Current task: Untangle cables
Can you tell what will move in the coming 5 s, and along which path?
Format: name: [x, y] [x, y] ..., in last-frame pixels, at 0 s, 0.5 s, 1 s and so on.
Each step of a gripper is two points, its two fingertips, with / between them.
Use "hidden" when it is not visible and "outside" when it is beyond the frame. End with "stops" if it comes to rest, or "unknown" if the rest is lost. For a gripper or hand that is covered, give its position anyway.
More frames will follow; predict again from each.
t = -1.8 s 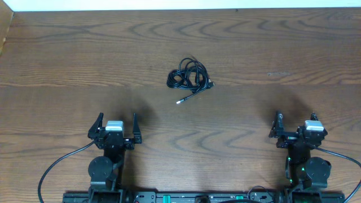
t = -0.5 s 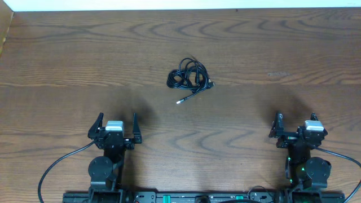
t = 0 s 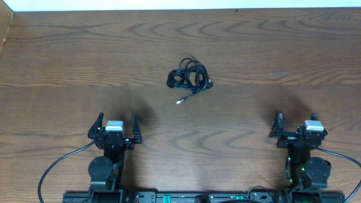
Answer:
robot's left gripper: [103, 113]/[134, 115] [103, 113]/[134, 115] [103, 114]/[134, 115] [103, 113]/[134, 115] [103, 114]/[134, 115] [104, 114]/[135, 115] [103, 115]/[133, 115] [104, 118]/[133, 117] [106, 114]/[135, 113] [111, 112]/[138, 112] [116, 112]/[143, 113]

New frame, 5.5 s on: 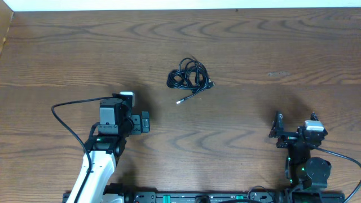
robot's left gripper: [121, 113]/[147, 114] [122, 113]/[148, 114] [132, 111]/[157, 116] [137, 111]/[161, 117] [137, 111]/[161, 116] [137, 111]/[161, 117] [146, 112]/[168, 120] [152, 101]/[175, 110] [155, 87]/[181, 99] [158, 80]/[182, 91] [166, 82]/[186, 98]

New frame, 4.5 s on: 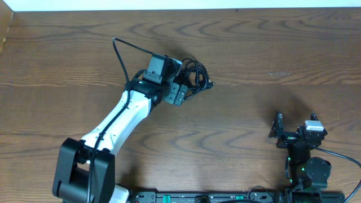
tangled black cables: [190, 78] [190, 78] [190, 78] [190, 78] [192, 77] [190, 77] [199, 81] [207, 92] [215, 106] [220, 111] [223, 112]
robot's left gripper: [158, 80]/[182, 91] [166, 82]/[186, 98] [174, 81]/[187, 103] [178, 81]/[188, 103] [179, 86]/[186, 101] [183, 94]/[183, 95] [189, 100]/[190, 101] [197, 117]/[197, 119] [203, 131]/[204, 132] [210, 138]/[211, 139] [211, 140]/[212, 141]
robot's right gripper: [278, 112]/[310, 114] [278, 112]/[310, 114] [278, 112]/[310, 114] [278, 112]/[310, 114] [278, 112]/[310, 114] [278, 112]/[310, 114] [278, 112]/[310, 114] [278, 112]/[310, 114] [278, 112]/[310, 114] [260, 118]/[285, 113] [257, 120]/[281, 114]

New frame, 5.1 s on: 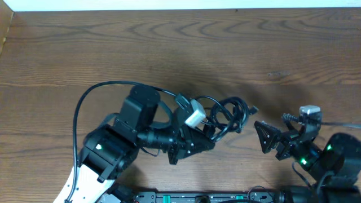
tangled black cables: [228, 116] [230, 116] [236, 127] [235, 130] [238, 129] [239, 118] [239, 105] [239, 101] [238, 101] [237, 105] [233, 124]
robot's left gripper: [213, 143]/[214, 144] [216, 141]/[217, 143] [223, 153]/[223, 155] [223, 151]/[223, 154] [210, 122]/[222, 159] [199, 130]/[224, 154] [221, 133]/[244, 146] [222, 115]/[243, 117] [230, 109]/[231, 109] [232, 119]/[233, 120] [225, 127]/[226, 128]
robot's right gripper: [257, 123]/[282, 117] [255, 130]/[280, 117] [249, 140]/[264, 122] [257, 131]/[257, 130] [259, 129]/[260, 128] [263, 117]/[264, 116] [266, 106]/[266, 106] [267, 103]/[267, 103] [266, 103]/[266, 103] [264, 106]/[270, 99] [259, 114]/[269, 101]

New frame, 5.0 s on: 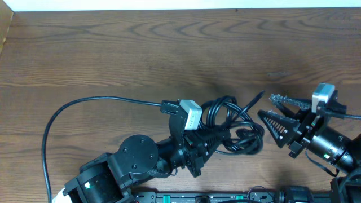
tangled black cables: [233, 125] [228, 111] [244, 112] [258, 116] [240, 107] [221, 98] [229, 106] [238, 113] [237, 115] [217, 114] [219, 111]
robot's left gripper: [226, 129]/[227, 130] [217, 109]/[218, 110] [246, 121]/[247, 122] [255, 150]/[256, 151] [243, 136]/[244, 137] [217, 115]/[218, 116] [220, 122]/[222, 123] [232, 131]/[233, 133] [227, 128]/[229, 130] [200, 115]/[201, 116] [211, 118]/[212, 118]
robot's right gripper: [260, 113]/[270, 100] [251, 132]/[262, 112] [258, 118]/[278, 104] [279, 103]/[313, 100] [264, 131]/[294, 119] [254, 138]/[279, 120] [253, 130]/[275, 116] [256, 126]/[263, 122] [259, 124]/[259, 124] [259, 124]/[263, 122] [258, 124]/[273, 119]

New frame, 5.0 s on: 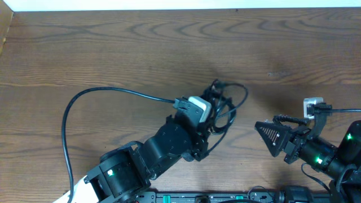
tangled black cables: [219, 111] [240, 130] [244, 132] [238, 122] [232, 113] [230, 101] [224, 92] [231, 108] [241, 129] [251, 151] [252, 154]
robot's left gripper: [212, 118]/[214, 119] [228, 136]/[229, 137] [229, 137]/[230, 138] [215, 124]/[217, 125] [219, 119]/[220, 120] [220, 106]/[222, 107] [215, 99]/[216, 100] [220, 116]/[221, 118] [224, 135]/[224, 137] [241, 153]/[241, 155] [239, 140]/[243, 161]
robot's right gripper: [257, 124]/[273, 119] [253, 128]/[268, 118] [252, 133]/[265, 122] [247, 144]/[267, 122] [249, 141]/[270, 121] [257, 128]/[283, 118] [256, 128]/[281, 116] [247, 146]/[262, 115] [247, 151]/[260, 111] [248, 166]/[254, 126] [250, 151]/[250, 151]

